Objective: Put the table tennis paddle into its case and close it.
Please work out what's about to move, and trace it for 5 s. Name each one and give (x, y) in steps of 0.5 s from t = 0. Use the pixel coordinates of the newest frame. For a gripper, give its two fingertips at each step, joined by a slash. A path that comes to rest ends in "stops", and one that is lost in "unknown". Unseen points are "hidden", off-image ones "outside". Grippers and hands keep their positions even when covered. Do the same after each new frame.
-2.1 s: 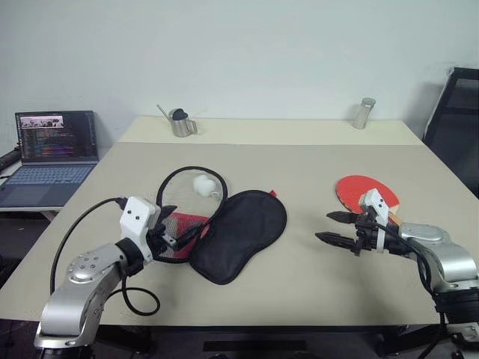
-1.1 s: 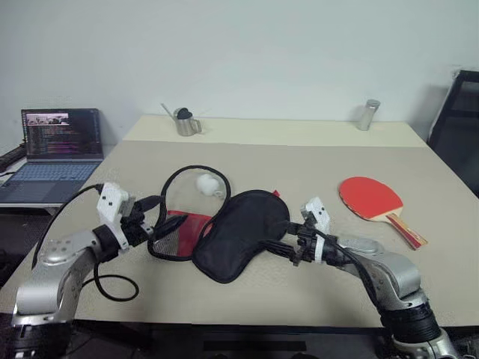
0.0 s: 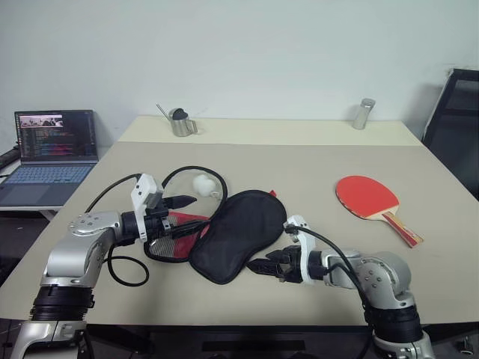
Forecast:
red and black paddle case: (218, 225) (219, 222) (220, 219) (230, 211) (253, 201) (266, 201) (267, 203) (269, 204) (269, 205) (267, 205) (265, 205)
red table tennis paddle: (374, 206) (373, 205) (371, 204) (370, 204) (370, 204) (368, 203) (370, 204) (371, 205) (371, 205) (370, 204) (363, 182)
white plush zipper charm: (204, 185) (203, 185) (202, 185) (204, 184) (214, 183) (226, 185) stops
left gripper: (197, 199)/(211, 221) (196, 198)/(210, 221) (195, 198)/(209, 220) (199, 194)/(213, 217) (206, 188)/(219, 212) (213, 187)/(226, 211) (227, 188)/(236, 214) (240, 188)/(247, 218) (248, 185)/(254, 215) (247, 185)/(254, 215) (232, 183)/(242, 212)
right gripper: (265, 256)/(246, 264) (260, 249)/(247, 252) (256, 239)/(250, 238) (266, 226)/(262, 223) (290, 216)/(287, 214) (308, 215)/(304, 212) (343, 209)/(330, 211) (377, 203)/(356, 209) (397, 214)/(374, 219) (394, 218)/(375, 222) (380, 199)/(366, 203)

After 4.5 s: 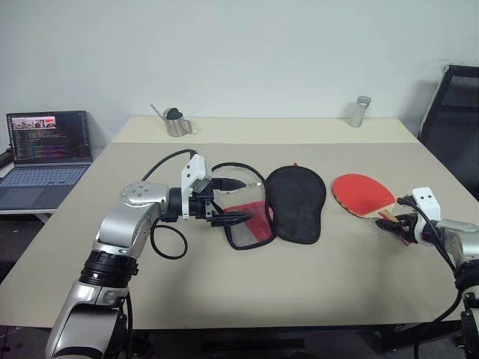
red and black paddle case: (267, 205) (265, 205) (263, 205) (265, 204) (262, 203) (261, 203) (260, 203) (260, 203) (259, 204) (257, 208) (257, 208)
red table tennis paddle: (370, 204) (363, 182) (344, 167) (296, 179) (295, 190) (294, 192) (293, 193) (292, 194) (291, 195) (286, 196) (286, 196)
left gripper: (247, 185)/(254, 215) (232, 183)/(242, 212) (219, 182)/(232, 209) (217, 181)/(231, 208) (217, 181)/(231, 207) (218, 179)/(231, 206) (219, 178)/(232, 205) (219, 178)/(233, 205) (218, 178)/(233, 205) (218, 180)/(232, 206) (212, 182)/(226, 207)
right gripper: (394, 218)/(375, 222) (380, 199)/(366, 203) (357, 187)/(346, 189) (307, 197)/(297, 200) (306, 207)/(295, 210) (301, 208)/(287, 212) (300, 209)/(283, 213) (301, 209)/(282, 214) (301, 210)/(282, 215) (302, 210)/(284, 217) (301, 202)/(276, 213)

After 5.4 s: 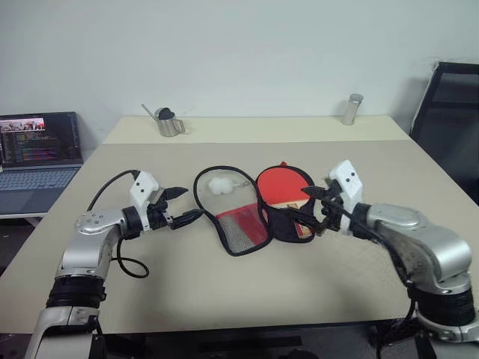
red and black paddle case: (257, 208) (258, 208) (265, 204) (290, 196) (294, 201) (290, 201) (289, 201) (284, 200) (281, 200) (265, 210) (249, 226)
red table tennis paddle: (287, 196) (287, 196) (289, 196) (290, 196) (293, 197) (290, 196) (288, 196) (283, 195) (279, 195) (263, 204) (248, 218)
white plush zipper charm: (221, 185) (222, 185) (223, 185) hidden hidden (225, 185) (224, 185) (219, 186) (214, 188) (210, 189) (204, 190)
left gripper: (189, 190)/(204, 211) (187, 198)/(204, 216) (222, 191)/(237, 212) (274, 165)/(289, 188) (265, 165)/(278, 188) (228, 156)/(242, 178) (223, 153)/(240, 175) (225, 153)/(242, 176) (222, 159)/(238, 182) (208, 205)/(218, 228) (211, 220)/(218, 247)
right gripper: (301, 189)/(279, 210) (305, 177)/(292, 205) (313, 175)/(300, 205) (328, 173)/(314, 200) (341, 185)/(323, 203) (335, 192)/(314, 200) (323, 203)/(302, 207) (313, 202)/(293, 206) (297, 206)/(292, 207) (280, 216)/(276, 216) (267, 231)/(263, 230)

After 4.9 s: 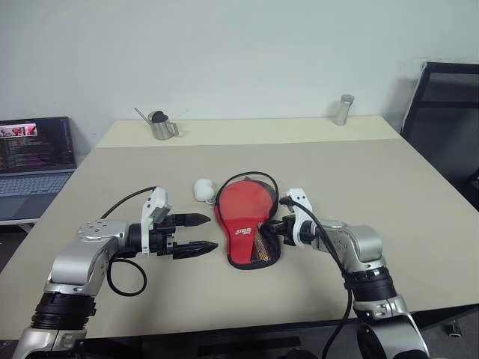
red and black paddle case: (249, 221) (251, 243) (254, 254) (256, 261) stops
red table tennis paddle: (248, 214) (251, 233) (253, 243) (256, 250) stops
white plush zipper charm: (204, 190) (207, 191) (209, 194) (210, 197) (212, 198) (212, 198) (212, 198) (215, 198) (214, 197) (213, 196) (214, 191)
left gripper: (211, 219)/(219, 245) (212, 226)/(216, 255) (213, 229)/(216, 259) (215, 232)/(217, 262) (216, 233)/(218, 263) (217, 231)/(221, 262) (211, 206)/(223, 229) (196, 180)/(215, 194) (207, 182)/(227, 192) (210, 191)/(231, 198) (212, 189)/(226, 192)
right gripper: (266, 227)/(262, 226) (270, 249)/(266, 248) (273, 261)/(268, 260) (275, 270)/(270, 268) (277, 271)/(272, 270) (296, 263)/(274, 269) (291, 229)/(269, 241) (267, 223)/(246, 239) (258, 224)/(237, 242) (259, 226)/(238, 244) (266, 216)/(242, 230)

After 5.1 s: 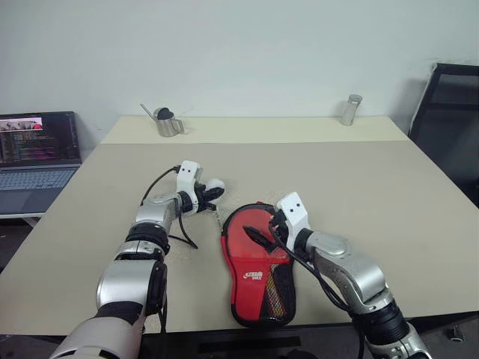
white plush zipper charm: (214, 190) (218, 189) (229, 193) (241, 188) hidden hidden hidden hidden hidden (299, 206) (300, 207)
left gripper: (213, 188)/(225, 190) (216, 188)/(229, 191) (227, 192)/(237, 197) (242, 188)/(251, 191) (251, 187)/(259, 192) (260, 187)/(266, 192) (279, 192)/(284, 198) (299, 200)/(305, 206) (296, 202)/(303, 213) (295, 176)/(305, 195) (256, 156)/(269, 177)
right gripper: (268, 214)/(242, 227) (256, 227)/(237, 248) (255, 227)/(235, 248) (254, 230)/(235, 250) (251, 233)/(233, 252) (248, 237)/(230, 254) (249, 240)/(231, 256) (249, 241)/(231, 257) (246, 241)/(229, 258) (246, 238)/(228, 257) (254, 224)/(232, 248)

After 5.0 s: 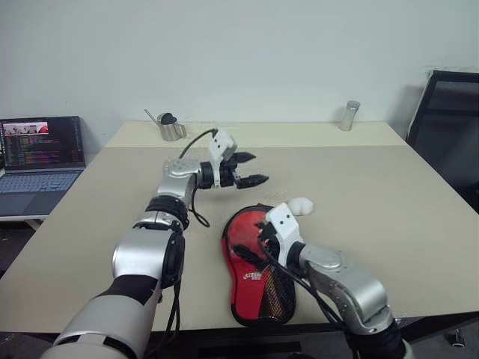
red and black paddle case: (259, 264) (258, 264) (258, 264) (258, 264) (258, 264) (259, 264) (260, 265) (262, 265) (265, 266) (269, 267) (277, 271)
red table tennis paddle: (258, 254) (257, 254) (257, 254) (257, 254) (258, 254) (259, 254) (260, 255) (261, 255) (265, 256) (268, 257) (276, 261)
white plush zipper charm: (300, 207) (298, 206) (298, 206) (298, 206) (297, 207) (299, 211) (301, 214) (315, 228) (335, 247) (345, 281) (353, 315)
left gripper: (256, 156)/(269, 177) (263, 204)/(267, 230) (265, 218)/(270, 243) (266, 221)/(271, 248) (267, 224)/(271, 251) (268, 225)/(272, 252) (269, 226)/(274, 253) (271, 227)/(275, 254) (274, 228)/(279, 255) (278, 228)/(283, 256) (286, 228)/(291, 256)
right gripper: (254, 224)/(232, 248) (299, 196)/(280, 218) (313, 187)/(300, 211) (300, 196)/(296, 221) (296, 201)/(293, 220) (298, 205)/(296, 220) (300, 209)/(299, 219) (316, 224)/(315, 232) (338, 242)/(336, 251) (348, 274)/(346, 285) (358, 308)/(356, 320)

